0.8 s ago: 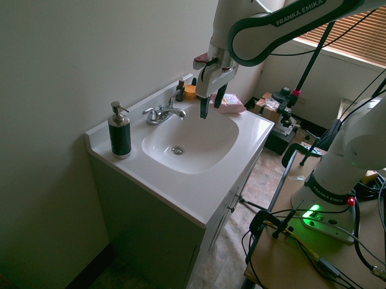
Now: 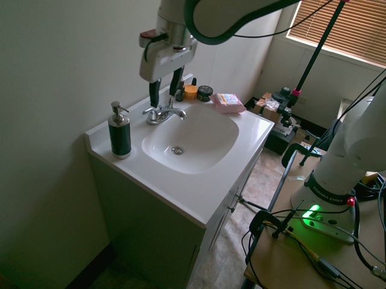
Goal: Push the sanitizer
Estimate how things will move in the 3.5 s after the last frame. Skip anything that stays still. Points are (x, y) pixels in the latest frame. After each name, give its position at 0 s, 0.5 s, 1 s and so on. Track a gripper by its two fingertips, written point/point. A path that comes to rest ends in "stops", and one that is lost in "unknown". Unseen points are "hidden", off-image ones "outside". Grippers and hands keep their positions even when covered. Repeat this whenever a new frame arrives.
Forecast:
robot gripper: (155, 107)/(172, 95) (129, 104)/(143, 96) (108, 101)/(118, 96) (114, 97)/(115, 97) (116, 102)/(118, 102) (118, 107)/(120, 106) (130, 99)/(132, 98) (151, 82)/(153, 81)

